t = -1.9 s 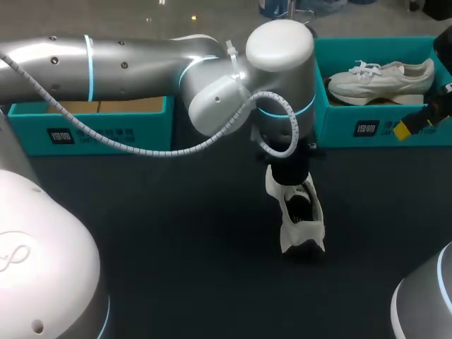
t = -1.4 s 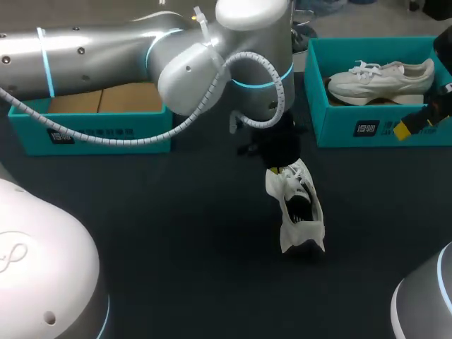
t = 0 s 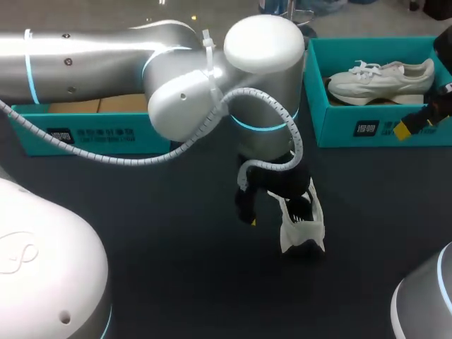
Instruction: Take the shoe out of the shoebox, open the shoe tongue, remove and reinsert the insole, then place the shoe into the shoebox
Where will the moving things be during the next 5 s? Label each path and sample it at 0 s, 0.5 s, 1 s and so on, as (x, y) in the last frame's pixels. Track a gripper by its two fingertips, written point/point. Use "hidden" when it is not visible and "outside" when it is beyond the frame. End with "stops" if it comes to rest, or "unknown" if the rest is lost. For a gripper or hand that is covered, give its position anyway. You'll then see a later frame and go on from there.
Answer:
white sneaker: (297, 209) (297, 209) (297, 209) (296, 206) (295, 203) (289, 188) (275, 165) (260, 153) (231, 134) (190, 106) (151, 85)
robot's left gripper: (272, 190)/(251, 221) (266, 189)/(265, 221) (293, 208)/(292, 242) (305, 220)/(306, 252) (305, 232)/(307, 247) (298, 235)/(298, 239) (280, 217)/(280, 221) (269, 205)/(270, 209) (259, 188)/(258, 192) (196, 127)/(195, 130) (132, 104)/(130, 107)

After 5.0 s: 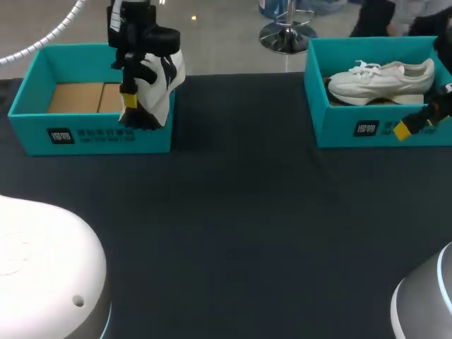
white sneaker: (151, 85) (125, 76) (90, 61) (40, 47) (41, 49) (47, 47) (53, 58) (67, 74) (68, 87) (64, 86) (74, 78)
robot's left gripper: (132, 104)/(130, 107) (114, 104)/(112, 106) (65, 79)/(64, 81) (17, 67)/(15, 69) (15, 69)/(13, 71) (13, 70)/(10, 72) (0, 78)/outside (5, 81)/(0, 82) (3, 76)/outside (2, 68)/outside (11, 65)/(7, 64)

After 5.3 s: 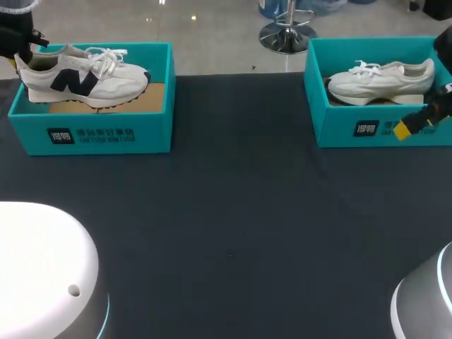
white sneaker: (82, 78) (83, 78) (83, 77) (91, 86) (94, 97) (96, 104) (97, 110) (97, 116) stops
robot's left gripper: (21, 68)/(17, 66) (26, 81)/(22, 80) (25, 72)/(21, 71) (33, 81)/(29, 80) (37, 87)/(33, 86) (39, 94)/(35, 93) (43, 110)/(39, 109) (52, 100)/(28, 95) (58, 76)/(21, 69) stops
robot's right gripper: (398, 136)/(426, 123) (398, 136)/(426, 123) (398, 136)/(426, 123) (398, 136)/(426, 123) (398, 136)/(426, 123) (398, 136)/(426, 123) (398, 136)/(426, 123) (398, 136)/(426, 123) (398, 136)/(426, 123) (412, 129)/(444, 115) (424, 85)/outside

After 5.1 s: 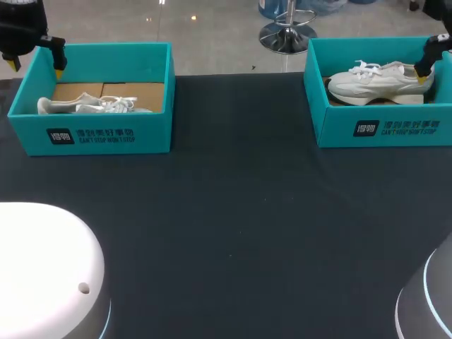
robot's right gripper: (420, 82)/outside (408, 69)/(446, 60) (411, 63)/(450, 60) (403, 61)/(441, 61) (408, 65)/(444, 65) (408, 64)/(444, 63) (413, 61)/(447, 58) (409, 61)/(441, 58) (409, 66)/(440, 63) (407, 71)/(438, 68) (407, 75)/(438, 71)

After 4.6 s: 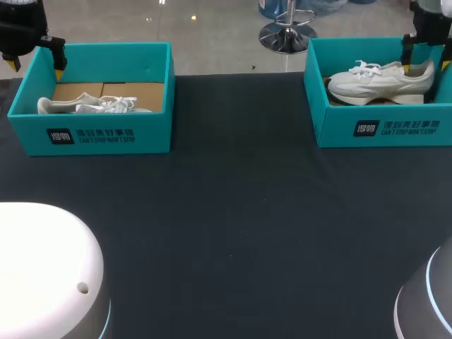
white sneaker: (382, 83) (383, 83) (382, 83) (386, 69) (397, 44) (401, 23) (400, 17) (361, 51) (323, 86) (302, 115) (291, 132)
robot's right gripper: (408, 72)/(438, 69) (407, 75)/(437, 72) (420, 76)/(433, 74) (429, 69)/(432, 69) outside outside outside (427, 20)/(430, 19) (385, 67)/(389, 66) (367, 104)/(371, 103) (368, 108)/(371, 106)

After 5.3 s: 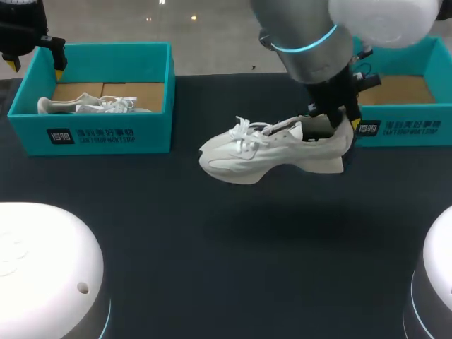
white sneaker: (278, 149) (264, 164) (255, 172) (254, 195) (257, 207) (260, 212) (263, 218) stops
robot's right gripper: (348, 128)/(352, 127) (330, 147)/(334, 146) (328, 149)/(332, 148) (319, 175)/(323, 174) (320, 191)/(324, 190) (316, 199)/(325, 196) (299, 191)/(333, 175) (317, 197)/(341, 170) (333, 201)/(339, 171) (364, 215)/(351, 180) (369, 219)/(357, 182)

